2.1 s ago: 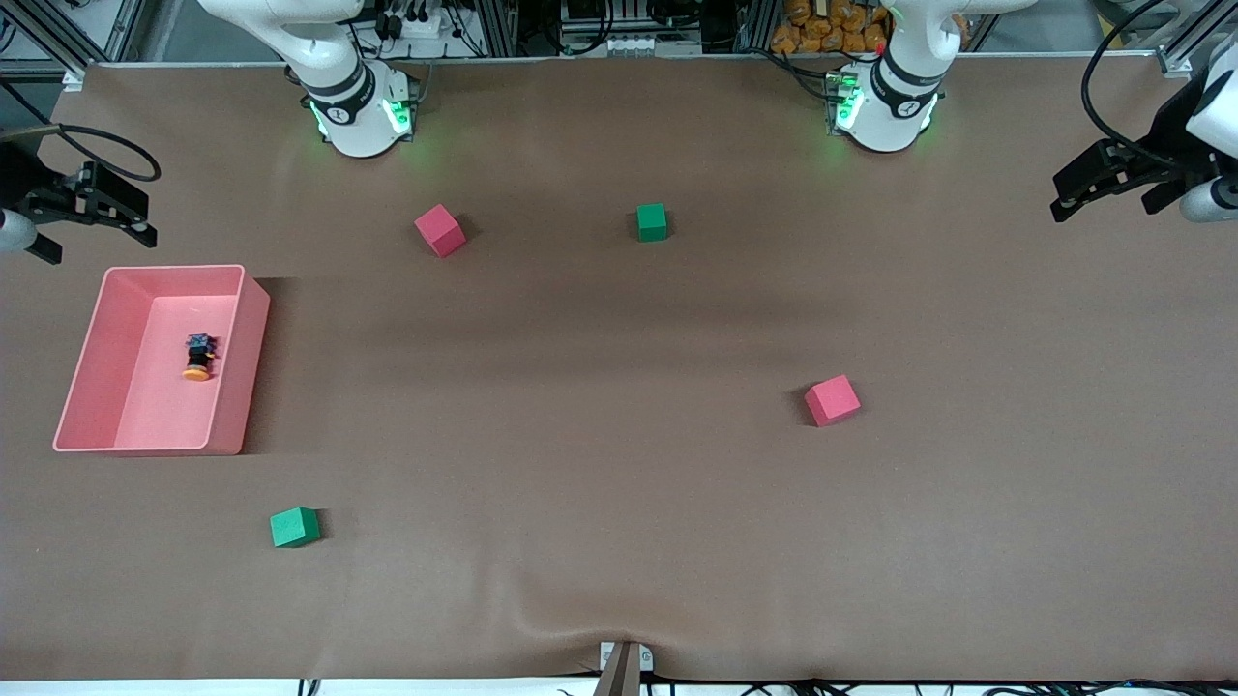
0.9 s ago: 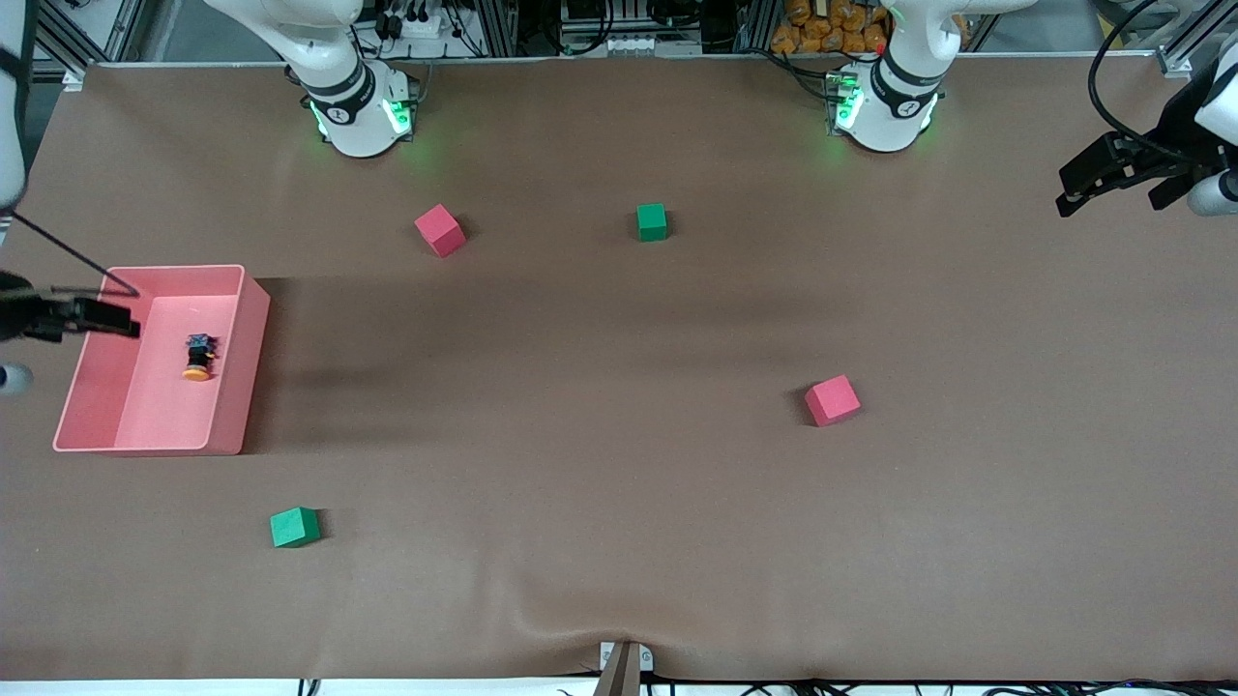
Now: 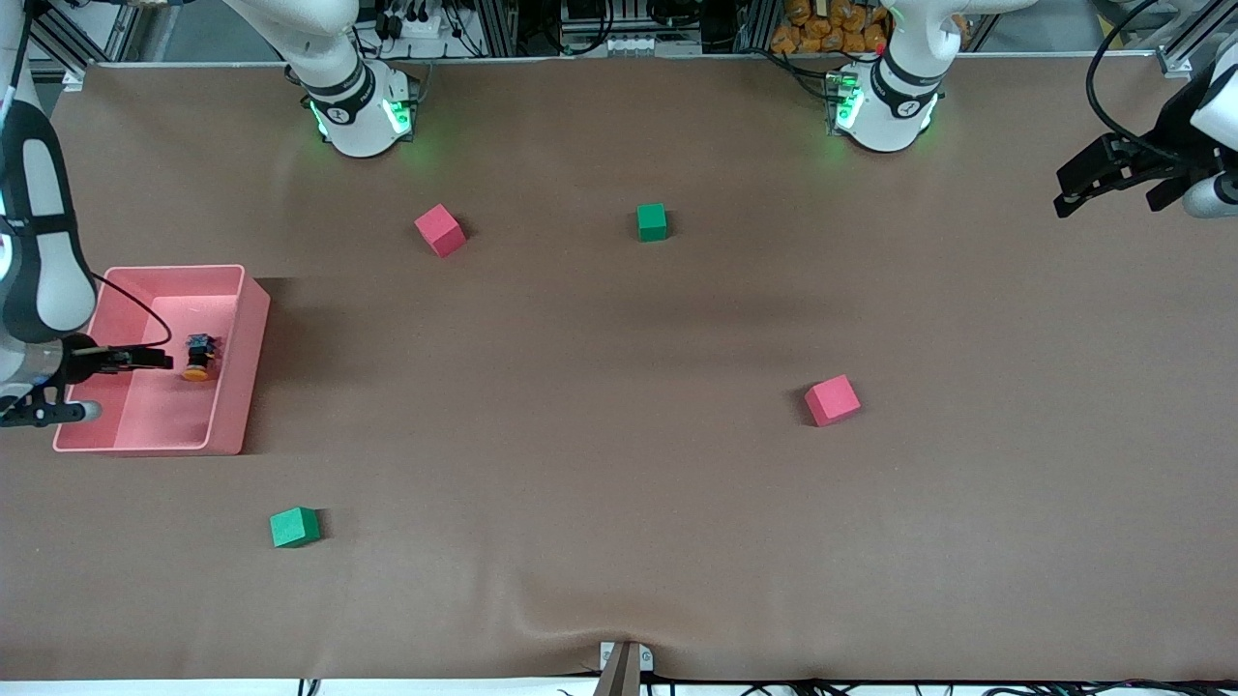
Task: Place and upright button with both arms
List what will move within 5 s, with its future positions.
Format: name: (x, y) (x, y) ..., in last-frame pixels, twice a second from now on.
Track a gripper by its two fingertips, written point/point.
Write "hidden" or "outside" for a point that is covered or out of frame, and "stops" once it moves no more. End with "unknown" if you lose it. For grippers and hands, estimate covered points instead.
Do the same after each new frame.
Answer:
black push button with orange cap: (199, 356) (199, 356) (199, 356) (194, 356) (190, 356) (174, 360) (183, 369) (296, 384) (522, 388) (635, 371) (638, 371)
robot's right gripper: (115, 366)/(166, 362) (141, 371)/(189, 366) (157, 366)/(203, 362) (178, 361)/(203, 359) (183, 361)/(199, 360) (173, 367)/(189, 366) (127, 377)/(146, 374) (279, 395)/(298, 395) (515, 399)/(535, 395) (634, 378)/(651, 374) (630, 380)/(649, 377)

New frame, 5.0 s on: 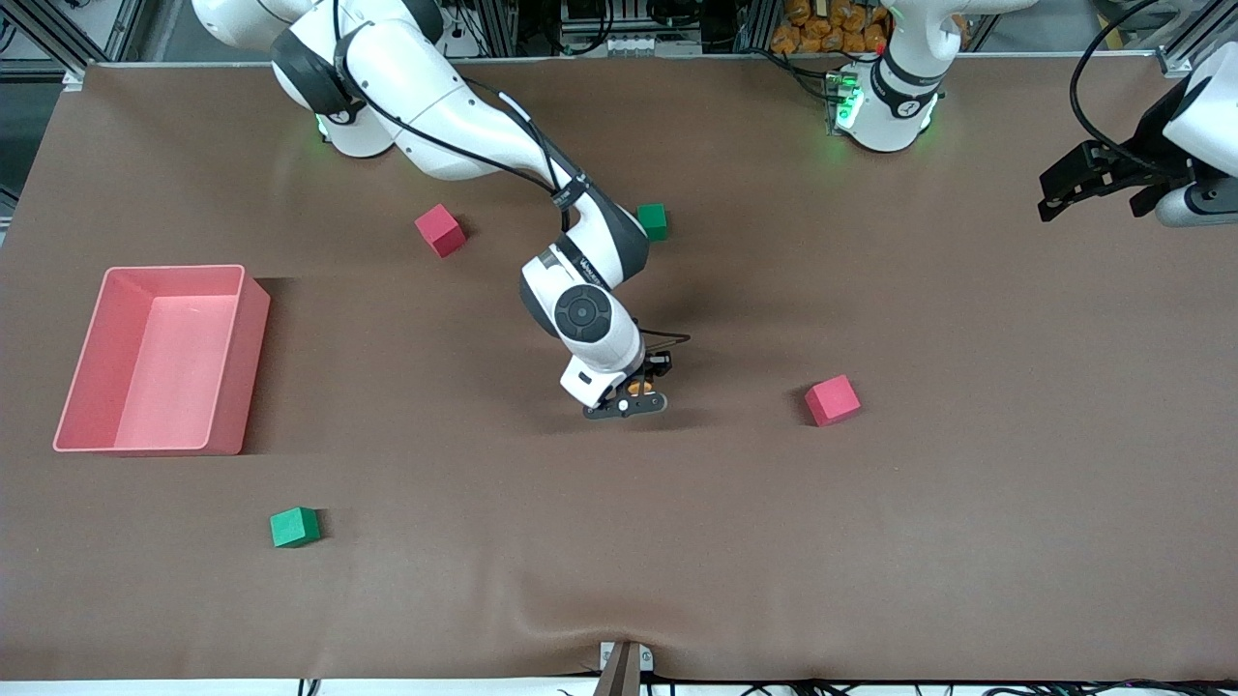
robot's left gripper: (1045, 215)/(1131, 209) (1037, 214)/(1122, 209) (932, 229)/(1013, 234) (778, 251)/(849, 262) (692, 303)/(753, 318) (635, 330)/(690, 337) (607, 348)/(658, 347) (609, 360)/(658, 356) (614, 364)/(655, 361) (617, 364)/(652, 361) (622, 363)/(643, 361)
robot's right gripper: (629, 380)/(649, 377) (602, 390)/(653, 385) (495, 420)/(552, 426) (326, 410)/(386, 420) (158, 363)/(227, 375) (73, 286)/(147, 299) (78, 251)/(152, 262) (68, 251)/(149, 254) (58, 248)/(143, 247) (46, 245)/(134, 246) (42, 244)/(130, 245)

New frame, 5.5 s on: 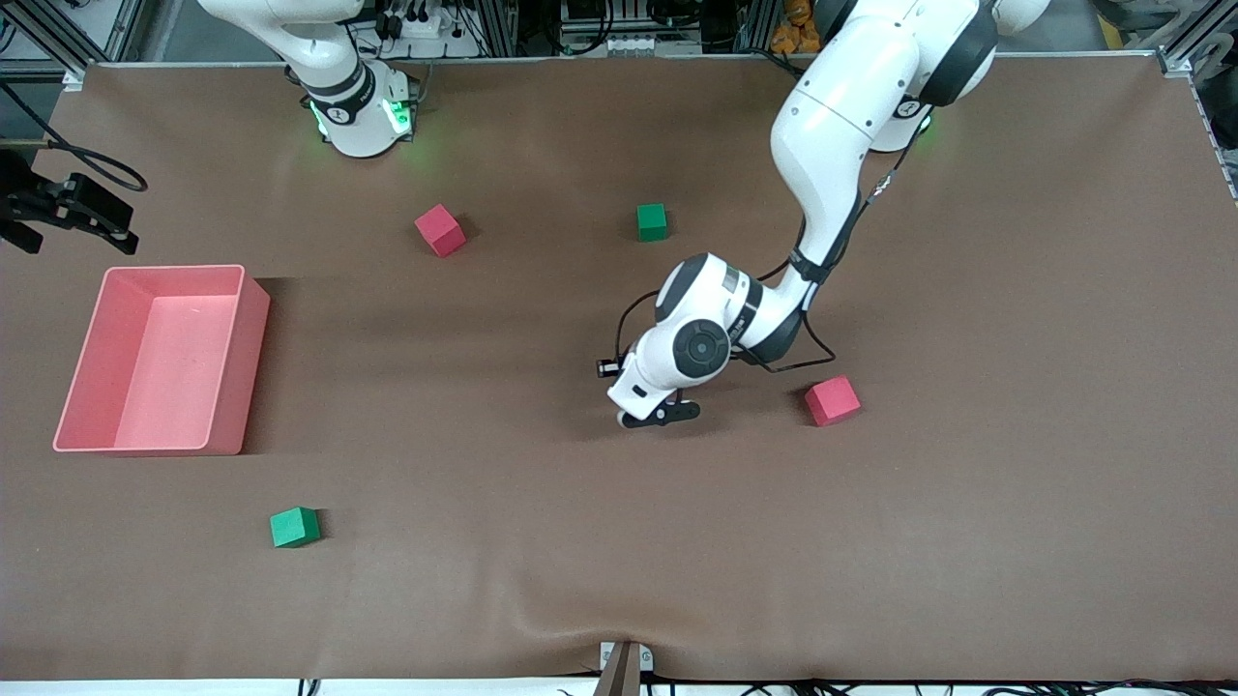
robot's left gripper: (612, 370)/(634, 367) (595, 373)/(618, 369) (586, 365)/(609, 360) (580, 386)/(603, 379) (573, 392)/(595, 386) (585, 404)/(608, 398) (585, 407)/(608, 402) (582, 404)/(604, 400) (546, 382)/(594, 375) (520, 334)/(566, 317) (525, 287)/(579, 266)

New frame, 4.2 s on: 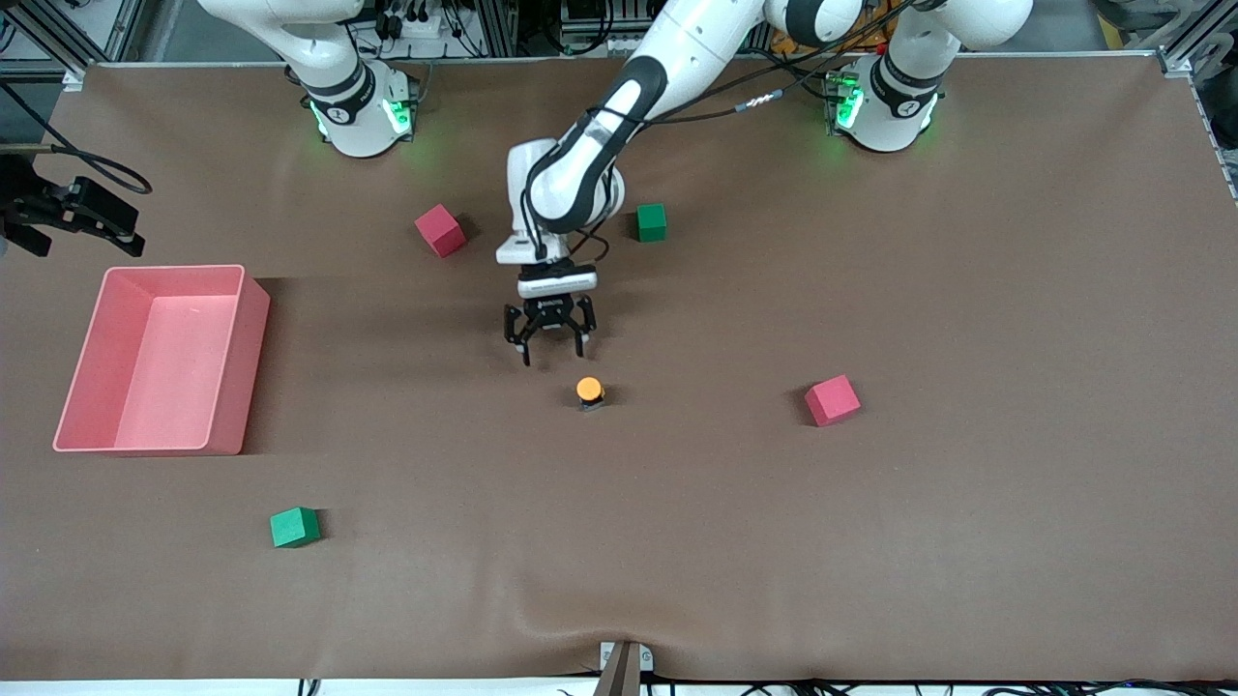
robot's left gripper: (528, 362)/(576, 353) (518, 315)/(566, 295) (562, 271)/(623, 249) (707, 235)/(784, 213) (878, 206)/(960, 182) (1039, 209)/(1126, 190) (1079, 208)/(1169, 194) (1068, 209)/(1158, 196) (1042, 210)/(1132, 201) (1044, 225)/(1131, 216) (1031, 214)/(1117, 208)

